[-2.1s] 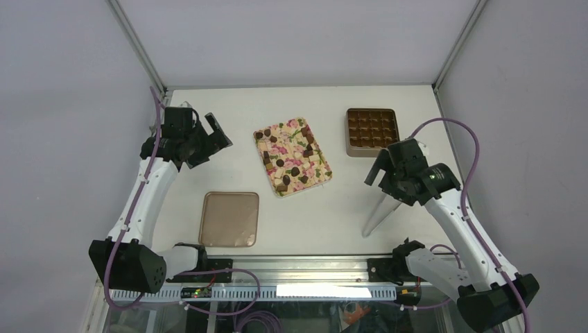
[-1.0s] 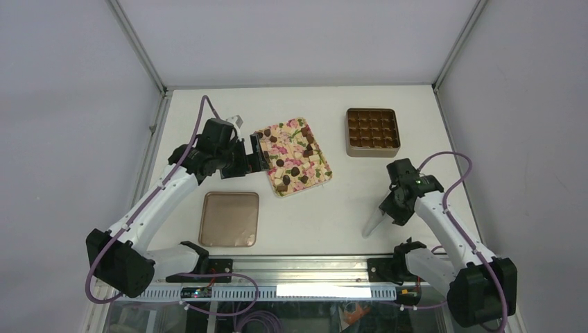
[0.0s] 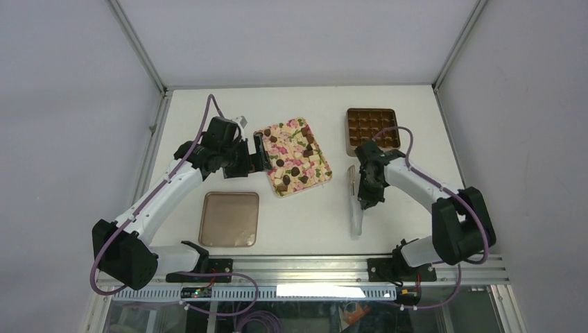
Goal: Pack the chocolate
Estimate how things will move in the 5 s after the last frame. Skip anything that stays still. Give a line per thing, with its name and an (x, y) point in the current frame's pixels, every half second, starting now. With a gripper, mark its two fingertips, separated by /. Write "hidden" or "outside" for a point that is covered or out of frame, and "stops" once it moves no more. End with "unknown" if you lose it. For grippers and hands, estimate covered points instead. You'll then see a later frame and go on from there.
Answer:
metal tongs: (355, 201) (347, 206) (345, 207) (345, 207) (346, 204) (349, 190) (329, 184) (322, 178) (317, 173) (315, 170) (319, 167)
robot's left gripper: (247, 174)/(272, 168) (247, 174)/(272, 168) (239, 169)/(265, 162) (236, 165)/(261, 158) (236, 167)/(262, 160) stops
robot's right gripper: (363, 208)/(363, 208) (350, 199)/(372, 199) (344, 205)/(370, 210) (337, 213)/(359, 215) (344, 213)/(349, 214) (346, 194)/(350, 193) (329, 193)/(335, 192) (320, 191)/(329, 190) (313, 186)/(325, 185) (315, 185)/(323, 184) (315, 181)/(323, 180)

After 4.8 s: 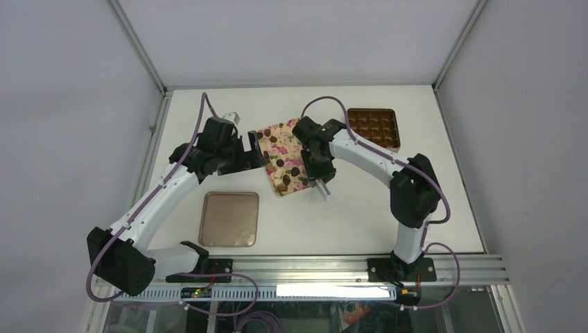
metal tongs: (315, 169) (323, 164) (365, 144) (384, 130) (388, 129) (390, 128) (390, 126) (380, 130) (352, 152) (334, 167) (328, 168)
robot's right gripper: (314, 185)/(322, 183) (321, 175)/(330, 174) (362, 150)/(371, 152) (380, 137)/(388, 139) (384, 127)/(392, 130) (386, 131)/(393, 134) (385, 130)/(394, 134) (382, 128)/(389, 131) (349, 159)/(356, 160) (331, 179)/(337, 179) (322, 176)/(334, 175)

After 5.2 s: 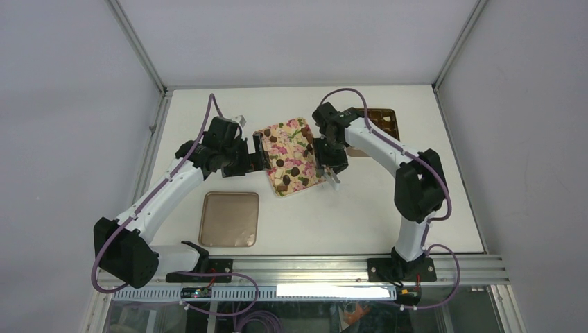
metal tongs: (326, 167) (323, 166) (333, 158) (374, 139) (390, 137) (390, 138) (369, 145) (348, 152) (331, 153) (323, 148) (321, 146)
robot's right gripper: (320, 176)/(333, 174) (320, 175)/(328, 174) (329, 165)/(338, 164) (381, 140)/(390, 142) (389, 139)/(398, 141) (388, 140)/(397, 142) (386, 140)/(397, 142) (359, 142)/(370, 143) (326, 161)/(335, 160) (321, 150)/(329, 149) (319, 152)/(327, 151)

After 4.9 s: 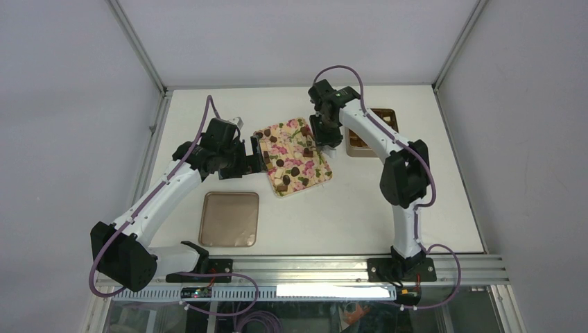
metal tongs: (322, 146) (320, 145) (319, 144) (335, 139) (382, 136) (391, 139) (393, 140) (382, 140) (346, 143) (326, 143) (319, 142)
dark chocolate piece: (311, 139) (311, 139) (310, 138) (323, 130) hidden hidden hidden (389, 136) hidden hidden hidden
robot's right gripper: (320, 151)/(327, 150) (316, 151)/(326, 149) (315, 150)/(323, 148) (321, 148)/(329, 146) (377, 134)/(386, 136) (388, 138)/(396, 141) (391, 141)/(399, 143) (390, 140)/(400, 143) (357, 139)/(366, 140) (321, 150)/(330, 149) (317, 149)/(325, 147)

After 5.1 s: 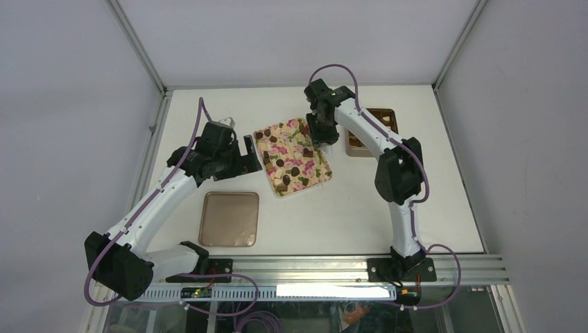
metal tongs: (319, 142) (315, 141) (318, 142) (371, 141) (396, 150) (394, 153) (394, 152) (395, 151) (376, 134) (321, 135) (311, 134)
dark chocolate piece: (306, 132) hidden hidden hidden hidden hidden hidden hidden (390, 143) hidden hidden
robot's left gripper: (234, 174)/(261, 167) (234, 174)/(261, 167) (234, 174)/(261, 168) (234, 174)/(261, 168) (234, 174)/(260, 167) (234, 174)/(261, 168) (234, 174)/(261, 168) (234, 174)/(261, 168) (234, 174)/(261, 168) (223, 172)/(250, 163) (219, 175)/(246, 167)
robot's right gripper: (316, 149)/(325, 147) (314, 146)/(322, 145) (318, 147)/(323, 146) (375, 145)/(381, 146) (393, 149)/(399, 151) (392, 154)/(398, 155) (391, 153)/(398, 155) (391, 152)/(399, 154) (376, 137)/(384, 139) (312, 142)/(320, 140) (311, 143)/(319, 140)

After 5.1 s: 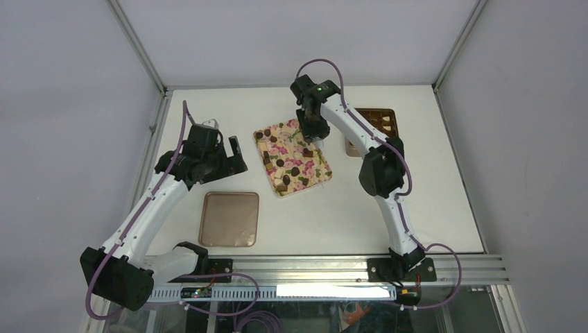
metal tongs: (311, 133) (308, 137) (308, 137) (328, 131) (379, 127) (379, 128) (378, 128) (378, 128) (344, 132) (325, 148) (318, 154)
robot's right gripper: (310, 143)/(319, 141) (307, 145)/(315, 142) (306, 143)/(313, 142) (325, 130)/(332, 129) (378, 127)/(385, 129) (375, 129)/(382, 131) (374, 128)/(381, 130) (374, 129)/(382, 130) (350, 122)/(357, 123) (323, 162)/(330, 160) (315, 165)/(324, 163)

